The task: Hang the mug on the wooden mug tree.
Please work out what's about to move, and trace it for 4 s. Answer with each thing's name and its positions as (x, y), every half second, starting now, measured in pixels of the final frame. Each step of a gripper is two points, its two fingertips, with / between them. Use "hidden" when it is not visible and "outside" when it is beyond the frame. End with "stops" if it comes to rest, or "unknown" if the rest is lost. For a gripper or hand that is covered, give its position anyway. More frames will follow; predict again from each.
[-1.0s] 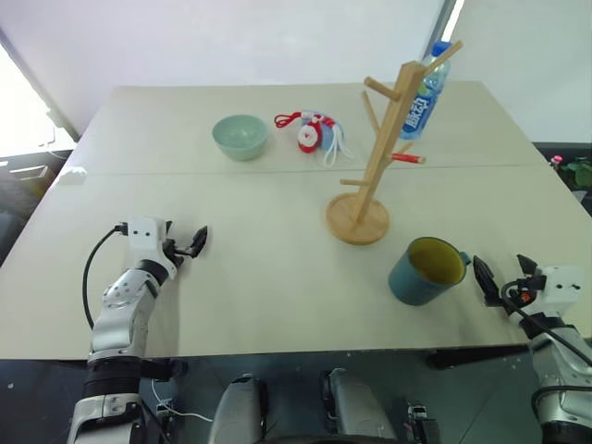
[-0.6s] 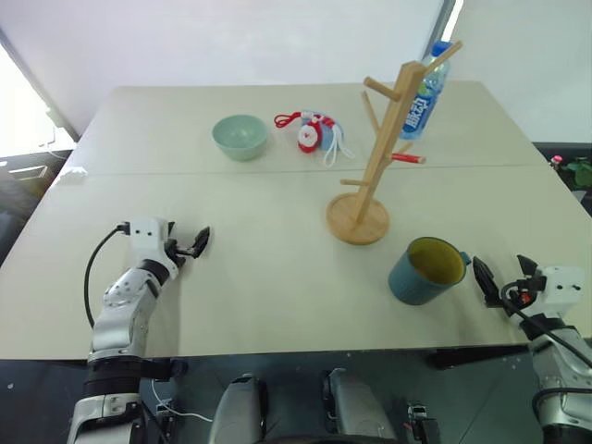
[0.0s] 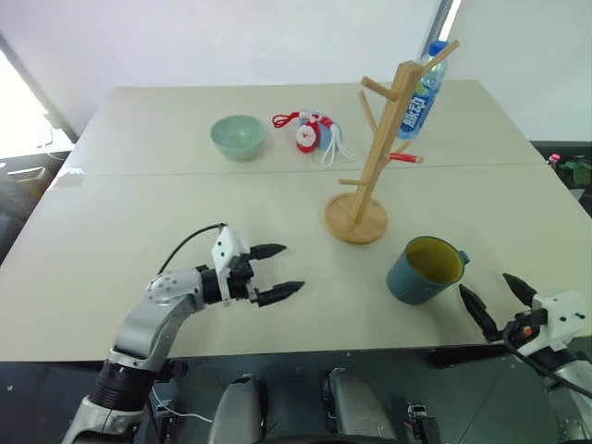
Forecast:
teal mug with yellow interior: (427, 271) (427, 271) (427, 271) (425, 272) (421, 272) (407, 245) (400, 191) (391, 186) (381, 191)
left gripper: (304, 283)/(287, 247) (319, 301)/(306, 258) (320, 299)/(305, 256) (321, 296)/(305, 254) (321, 292)/(306, 250) (320, 276)/(305, 234) (320, 247)/(303, 205) (323, 237)/(306, 192) (322, 229)/(303, 185)
right gripper: (460, 284)/(503, 274) (446, 277)/(487, 259) (439, 275)/(474, 253) (443, 270)/(458, 254) (442, 255)/(448, 248) (429, 216)/(434, 209) (425, 161)/(429, 154) (413, 158)/(417, 152) (398, 164)/(405, 151)

